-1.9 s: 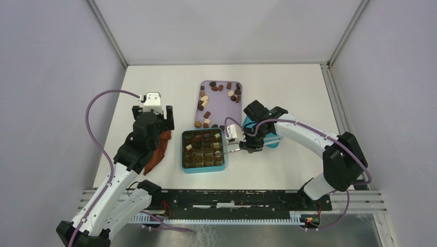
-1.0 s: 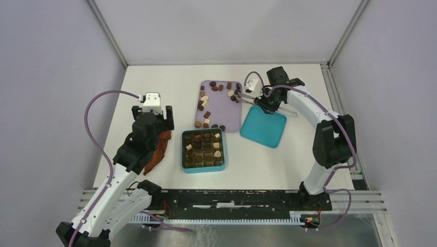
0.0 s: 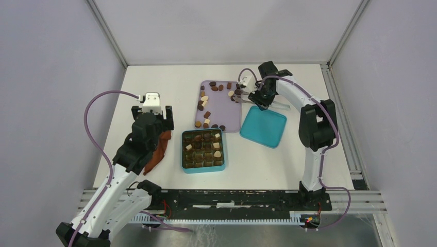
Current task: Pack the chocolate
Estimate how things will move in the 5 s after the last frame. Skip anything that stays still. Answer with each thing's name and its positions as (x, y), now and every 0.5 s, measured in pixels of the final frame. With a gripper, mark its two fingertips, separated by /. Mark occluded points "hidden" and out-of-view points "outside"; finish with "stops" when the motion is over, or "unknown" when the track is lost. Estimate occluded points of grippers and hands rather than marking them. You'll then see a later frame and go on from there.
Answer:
metal tongs with white handle: (261, 102) (260, 102) (259, 103) (259, 104) (260, 106) (260, 110) (257, 117) (248, 130) (241, 140) stops
brown chocolate piece: (238, 100) (238, 99) (238, 99) (238, 99) (237, 100) (235, 102) (225, 110) (216, 129) (209, 145) (209, 149) (209, 151)
robot's right gripper: (261, 109)/(264, 103) (260, 109)/(263, 103) (259, 110)/(262, 105) (259, 112)/(262, 106) (258, 112)/(261, 108) (259, 116)/(261, 111) (255, 124)/(256, 118) (246, 139)/(245, 132) (242, 148)/(240, 142) stops

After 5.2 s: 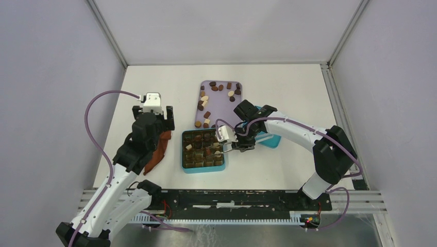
metal tongs with white handle: (240, 143) (242, 136) (246, 126) (252, 117) (258, 107) (260, 102) (257, 103) (256, 103) (254, 103) (254, 104) (255, 107)
robot's right gripper: (241, 151)/(238, 144) (239, 149)/(237, 141) (249, 127)/(250, 120) (261, 111)/(263, 105) (261, 110)/(263, 105) (257, 109)/(260, 104) (256, 112)/(258, 107) (255, 112)/(258, 107) (253, 110)/(255, 107) (253, 112)/(255, 109) (252, 113)/(254, 110)

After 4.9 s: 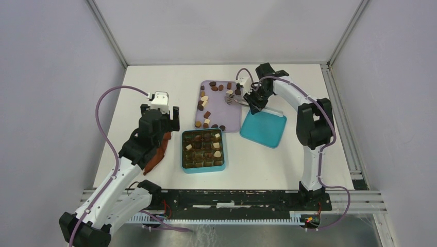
metal tongs with white handle: (255, 106) (254, 109) (250, 114) (237, 136) (229, 149) (228, 145) (227, 147) (238, 126) (245, 112) (242, 113) (239, 113)
round dark chocolate: (229, 100) (227, 101) (221, 107) (206, 137) (197, 153) (197, 150) (198, 153) stops
robot's right gripper: (252, 113)/(254, 110) (251, 115)/(253, 112) (247, 122)/(249, 118) (236, 147)/(235, 143) (230, 156)/(229, 152) (228, 153)/(228, 148) (228, 155)/(227, 148) (230, 143)/(230, 137) (242, 116)/(243, 110) (242, 121)/(243, 115) (238, 121)/(239, 115)

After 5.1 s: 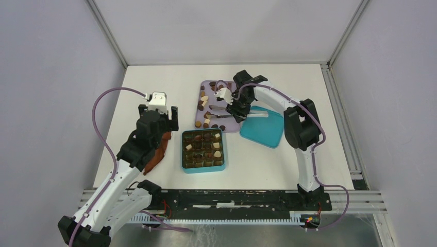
metal tongs with white handle: (238, 113) (234, 114) (234, 114) (238, 111) (234, 120) (229, 133) (225, 143) (225, 142) (223, 143) stops
rectangular brown chocolate: (207, 115) (207, 115) (208, 111) (212, 108) (206, 119) (198, 135) (191, 149) (192, 147) (191, 150) (189, 153) (188, 155)
robot's right gripper: (237, 122)/(239, 115) (233, 122)/(234, 115) (234, 121)/(235, 116) (237, 118)/(239, 113) (239, 117)/(240, 111) (234, 140)/(234, 134) (225, 151)/(223, 145) (226, 149)/(225, 142) (224, 149)/(222, 144) (220, 150)/(219, 144) (220, 151)/(218, 142)

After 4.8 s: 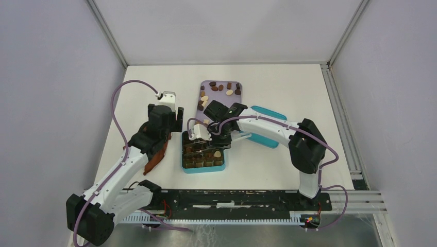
metal tongs with white handle: (218, 145) (222, 139) (237, 123) (245, 112) (250, 102) (256, 97) stops
robot's left gripper: (159, 117)/(178, 119) (159, 117)/(177, 119) (156, 111)/(176, 112) (172, 112)/(190, 111) (180, 101)/(196, 100) (202, 85)/(216, 87) (203, 71)/(220, 77) (200, 82)/(217, 87) stops
robot's right gripper: (220, 150)/(218, 143) (220, 151)/(218, 143) (236, 131)/(236, 123) (245, 117)/(247, 109) (249, 104)/(251, 98) (254, 103)/(257, 97) (260, 103)/(263, 98) stops

